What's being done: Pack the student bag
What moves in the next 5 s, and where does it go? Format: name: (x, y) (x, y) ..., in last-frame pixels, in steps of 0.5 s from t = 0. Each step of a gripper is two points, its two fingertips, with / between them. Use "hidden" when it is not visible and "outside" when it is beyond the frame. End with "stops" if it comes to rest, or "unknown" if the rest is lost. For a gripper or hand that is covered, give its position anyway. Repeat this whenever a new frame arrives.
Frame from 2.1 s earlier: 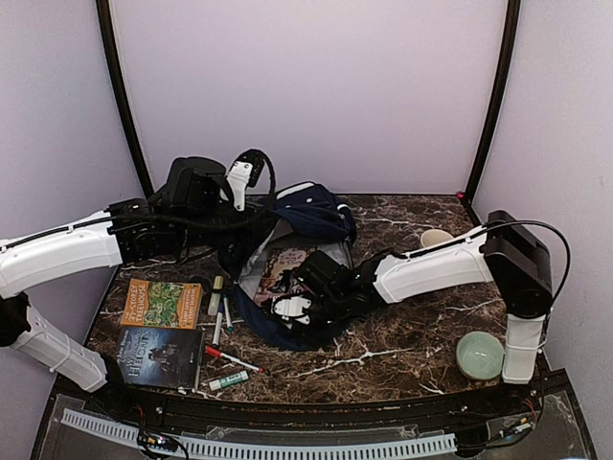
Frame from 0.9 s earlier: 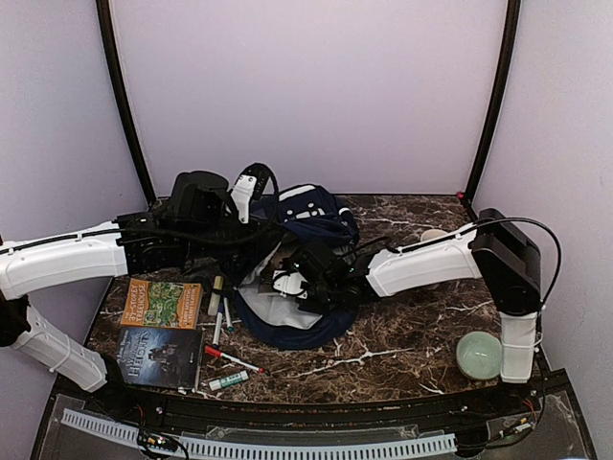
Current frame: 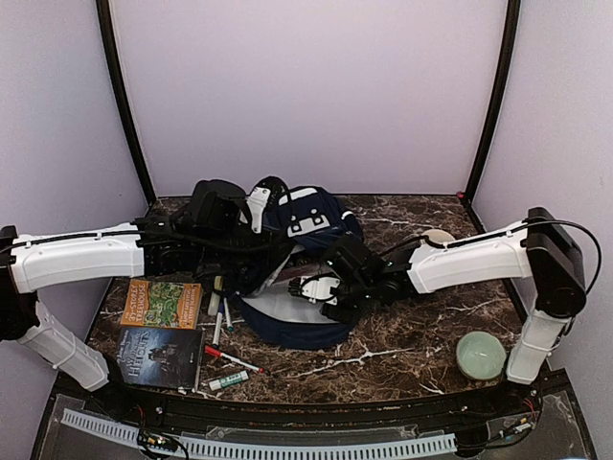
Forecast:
orange Treehouse book: (162, 304) (162, 304) (162, 304) (162, 304) (162, 304) (162, 304) (167, 302) (172, 299) (172, 298) (175, 298) (177, 293)
left gripper: (290, 247)/(287, 252) (304, 281)/(301, 286) (248, 290)/(229, 301) (191, 298)/(156, 316) (155, 294)/(120, 323) (147, 289)/(113, 320) (148, 287)/(120, 307) (149, 282)/(123, 299) (144, 286)/(124, 315) (151, 295)/(135, 328) (156, 287)/(139, 317)
right gripper: (322, 310)/(326, 315) (351, 347)/(357, 351) (300, 327)/(308, 333) (248, 305)/(258, 315) (213, 302)/(223, 312) (203, 303)/(211, 312) (194, 309)/(203, 314) (193, 306)/(203, 313) (196, 305)/(206, 311) (197, 278)/(218, 296) (192, 269)/(218, 291)

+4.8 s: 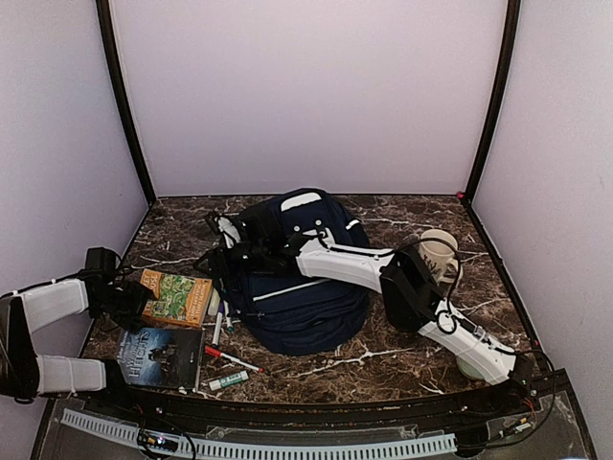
navy backpack: (299, 272) (300, 272) (303, 272) (307, 271) (312, 269) (317, 268) stops
orange Treehouse book: (175, 298) (178, 286) (192, 270) (197, 271) (202, 272) (207, 273) (214, 264) (214, 262) (199, 248) (196, 211) (246, 190)
pale yellow highlighter: (216, 295) (217, 295) (225, 296) (228, 297) (232, 297) (237, 297) (244, 295) stops
blue-capped white marker: (218, 326) (218, 326) (234, 327) (238, 327) (241, 327) (245, 328) (256, 327) (262, 328) stops
teal-capped white marker: (227, 311) (229, 311) (236, 311) (240, 309) (244, 308) (250, 307) (259, 306) stops
left gripper: (154, 296)/(138, 330) (158, 275)/(140, 302) (179, 251)/(160, 277) (185, 256)/(165, 280) (191, 260)/(170, 283) (196, 264)/(175, 286) (200, 248)/(182, 271) (203, 246)/(185, 267) (191, 239)/(179, 249) (187, 206)/(182, 210) (234, 188)/(229, 192)
right gripper: (194, 265)/(222, 292) (190, 273)/(213, 289) (198, 270)/(220, 284) (208, 269)/(226, 281) (218, 268)/(232, 279) (227, 266)/(238, 276) (231, 263)/(242, 274) (232, 263)/(243, 273) (228, 265)/(239, 274) (250, 224)/(265, 233) (313, 197)/(335, 208)

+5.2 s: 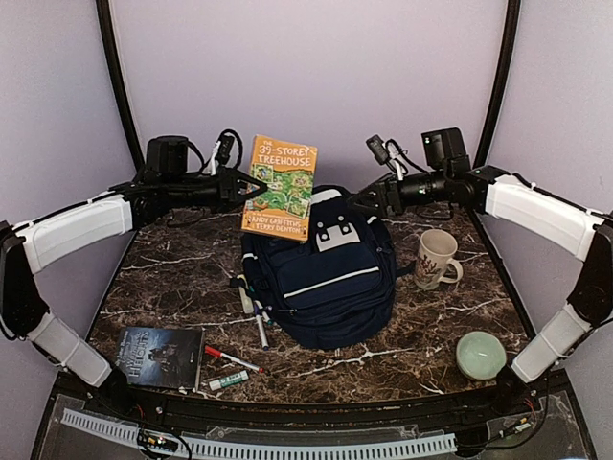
orange Treehouse book: (280, 189) (301, 168) (307, 175) (308, 175) (333, 180) (421, 197) (425, 205) (425, 209) stops
left gripper: (266, 187)/(262, 191) (286, 170)/(280, 173) (292, 178)/(286, 181) (292, 179)/(286, 182) (300, 193)/(296, 198) (340, 266)/(332, 272) (348, 294)/(334, 296) (354, 307)/(337, 309) (356, 307)/(340, 309) (356, 308)/(343, 311) (355, 311)/(346, 314)
right gripper: (347, 200)/(372, 212) (337, 183)/(354, 195) (331, 169)/(345, 182) (323, 173)/(331, 177) (344, 185)/(350, 188) (430, 203)/(437, 206) (433, 211)/(440, 214) stops

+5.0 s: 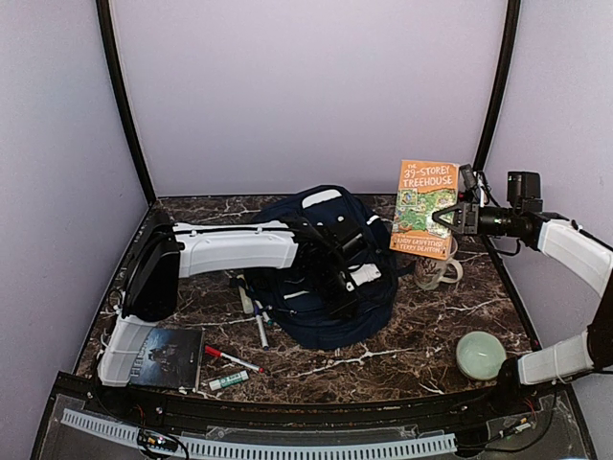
navy backpack: (321, 266) (322, 259) (318, 250) (313, 236) (312, 235) (312, 238) (314, 243) stops
orange Treehouse book: (424, 210) (429, 196) (419, 221) (380, 268) (346, 285) (334, 286) (322, 263) stops
left gripper: (354, 311)/(346, 314) (346, 289)/(340, 292) (337, 232)/(332, 236) (334, 211)/(328, 215) (328, 208)/(322, 212) (328, 213)/(322, 216) (330, 222)/(325, 226) (330, 226)/(325, 230) (329, 228)/(323, 231) (323, 226)/(317, 230) (320, 225)/(314, 229)
right gripper: (432, 216)/(439, 218) (437, 201)/(443, 204) (429, 227)/(436, 230) (392, 272)/(400, 273) (356, 285)/(364, 286) (342, 283)/(349, 283) (328, 261)/(335, 262) (330, 261)/(337, 262) (340, 267)/(354, 274) (351, 279)/(361, 287) (361, 295)/(371, 301)

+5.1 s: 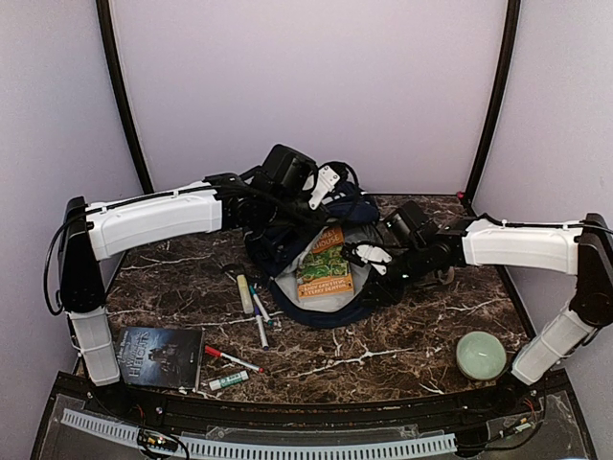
orange Treehouse book: (324, 262) (324, 262) (322, 259) (320, 241) (319, 237) (319, 239) hidden hidden hidden hidden hidden
left gripper: (320, 225)/(314, 229) (320, 225)/(314, 229) (318, 226)/(312, 230) (314, 229)/(308, 233) (314, 232)/(309, 236) (306, 239)/(298, 242) (263, 260)/(246, 262) (194, 294)/(151, 301) (176, 322)/(131, 344) (174, 340)/(131, 368) (174, 345)/(133, 378)
right gripper: (363, 298)/(373, 304) (334, 299)/(340, 303) (327, 297)/(333, 301) (323, 285)/(328, 289) (329, 284)/(335, 288) (347, 305)/(354, 308) (359, 328)/(371, 329) (313, 316)/(323, 319) (309, 320)/(319, 323) (308, 324)/(319, 326) (309, 328)/(319, 329)

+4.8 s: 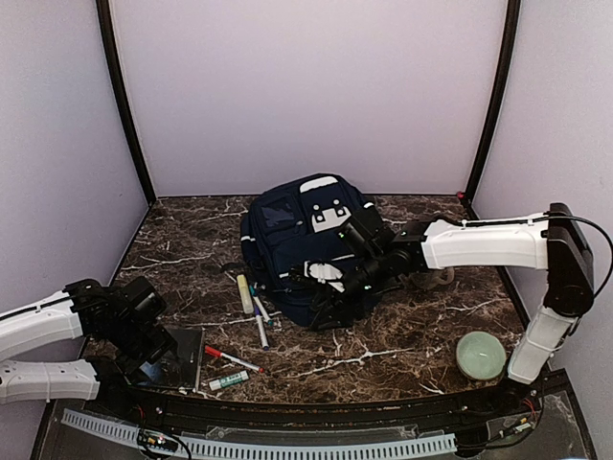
dark blue Wuthering Heights book: (160, 357) (160, 357) (160, 357) (171, 340) (174, 339) (174, 339) (174, 339) (172, 330) (168, 304) (167, 289) (167, 288)
red and white marker: (234, 359) (234, 359) (234, 359) (241, 354) stops
left gripper: (174, 346)/(133, 378) (172, 343)/(131, 378) (178, 345)/(133, 379) (200, 322)/(156, 339) (194, 314)/(151, 336) (188, 331)/(147, 360) (185, 340)/(148, 377) (181, 331)/(141, 365) (171, 300)/(133, 329) (167, 262)/(130, 287) (167, 239)/(131, 257)
right gripper: (308, 328)/(319, 329) (309, 329)/(320, 330) (313, 332)/(324, 333) (315, 336)/(326, 336) (313, 335)/(324, 335) (311, 333)/(322, 333) (311, 334)/(322, 334) (312, 335)/(323, 335) (314, 339)/(324, 339) (314, 341)/(325, 341) (316, 344)/(326, 343)

